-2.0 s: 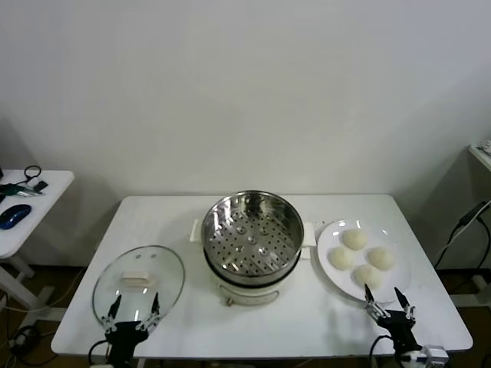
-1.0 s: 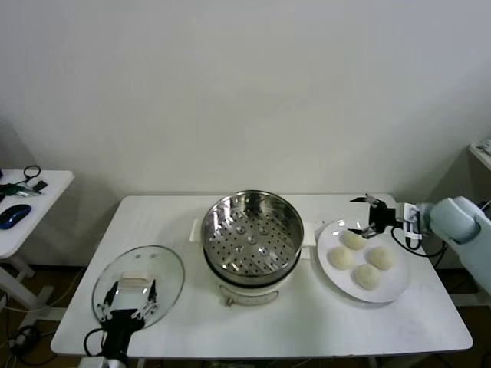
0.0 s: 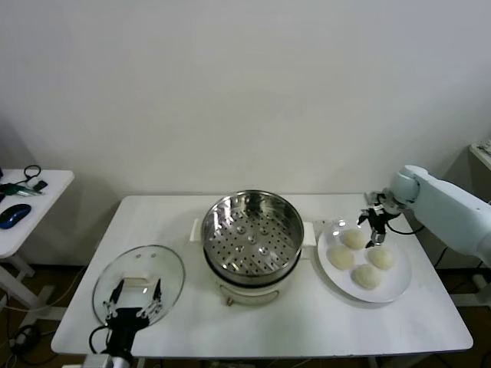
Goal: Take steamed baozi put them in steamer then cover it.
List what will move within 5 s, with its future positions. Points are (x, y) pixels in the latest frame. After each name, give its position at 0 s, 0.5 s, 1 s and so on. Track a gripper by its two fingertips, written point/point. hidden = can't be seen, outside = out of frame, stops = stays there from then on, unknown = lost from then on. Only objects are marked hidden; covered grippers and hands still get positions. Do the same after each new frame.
white baozi: (354, 239) (354, 239) (354, 237) (312, 201) (281, 186) (265, 203) (252, 217) stops
robot's right gripper: (362, 227)/(368, 250) (359, 228)/(363, 250) (357, 224)/(361, 244) (310, 170)/(325, 189) (253, 199)/(277, 208) (247, 213)/(270, 218) (243, 213)/(268, 218) (270, 184)/(296, 198) (342, 206)/(356, 232) (349, 235)/(355, 261) (345, 244)/(348, 269)

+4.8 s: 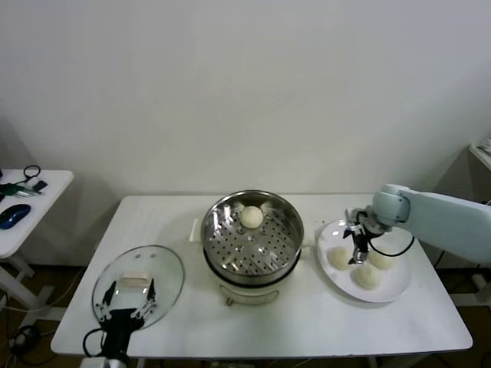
white baozi: (341, 258) (341, 257) (324, 216) (292, 186) (240, 212) (231, 233) (232, 238) stops
robot's right gripper: (347, 242)/(351, 267) (344, 248)/(346, 268) (340, 219)/(344, 238) (272, 173)/(275, 196) (237, 211)/(239, 234) (235, 227)/(237, 248) (253, 208)/(258, 236) (338, 211)/(347, 240) (367, 251)/(376, 279) (369, 261)/(376, 289) (367, 265)/(373, 288)

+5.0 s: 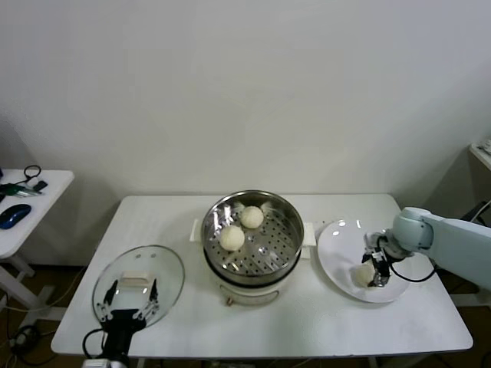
white baozi: (367, 275) (367, 274) (341, 212) (266, 220) (257, 260) (249, 262) stops
robot's right gripper: (367, 265)/(373, 288) (367, 266)/(373, 285) (322, 193)/(335, 211) (255, 227)/(278, 236) (249, 260)/(272, 264) (239, 258)/(270, 262) (303, 203)/(330, 222) (373, 219)/(388, 245) (385, 238)/(395, 263) (383, 245)/(391, 269) (384, 248)/(390, 269)

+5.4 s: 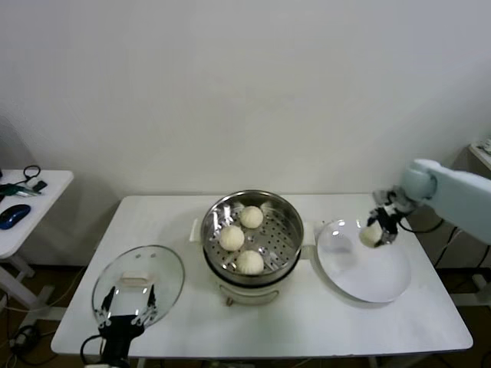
white baozi: (371, 235) (309, 215) (280, 221) (275, 234) stops
robot's left gripper: (116, 284)/(154, 283) (117, 283)/(155, 282) (116, 282)/(155, 281) (116, 281)/(155, 280) (113, 279)/(152, 277) (108, 276)/(147, 274) (101, 267)/(141, 266) (88, 267)/(131, 269) (105, 267)/(131, 280) (118, 272)/(131, 287) (121, 258)/(132, 273)
robot's right gripper: (367, 221)/(376, 241) (301, 188)/(309, 211) (281, 215)/(286, 238) (277, 227)/(282, 250) (271, 194)/(272, 223) (314, 137)/(295, 159) (369, 164)/(342, 177) (376, 241)/(349, 247) (384, 263)/(356, 265) (394, 271)/(364, 271) (399, 275)/(368, 274)

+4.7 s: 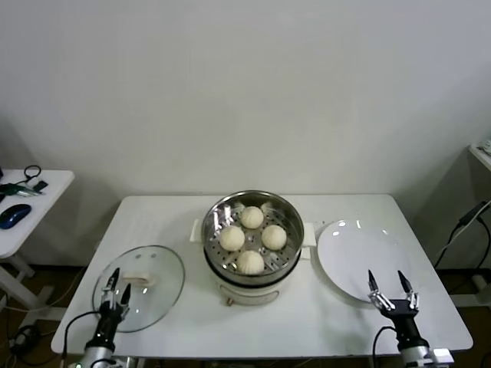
glass lid with white handle: (139, 288) (139, 288) (138, 289) (133, 280) (123, 250) (145, 227) (201, 225) (246, 228) (254, 232) stops
robot's left gripper: (120, 267)/(132, 282) (122, 258)/(131, 273) (128, 264)/(132, 270) (128, 261)/(129, 262) (103, 226)/(104, 227) (129, 198)/(130, 200) (191, 197)/(192, 199) (236, 197)/(237, 199) (248, 202)/(248, 204) (246, 207)/(247, 209) (245, 203)/(247, 212)
robot's right gripper: (396, 273)/(366, 273) (399, 276)/(369, 275) (397, 276)/(367, 276) (399, 276)/(368, 274) (404, 276)/(373, 274) (403, 272)/(372, 271) (405, 268)/(373, 268) (410, 270)/(378, 269) (411, 272)/(379, 271) (409, 271)/(377, 270) (408, 269)/(376, 268)

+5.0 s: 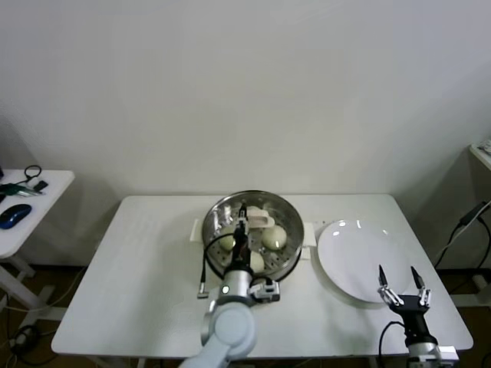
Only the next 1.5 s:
robot's left gripper: (245, 203)/(247, 212) (239, 200)/(251, 222) (188, 199)/(219, 217) (125, 236)/(160, 241)
robot's right gripper: (408, 269)/(376, 268) (402, 267)/(370, 267) (400, 267)/(368, 267) (394, 272)/(363, 272)

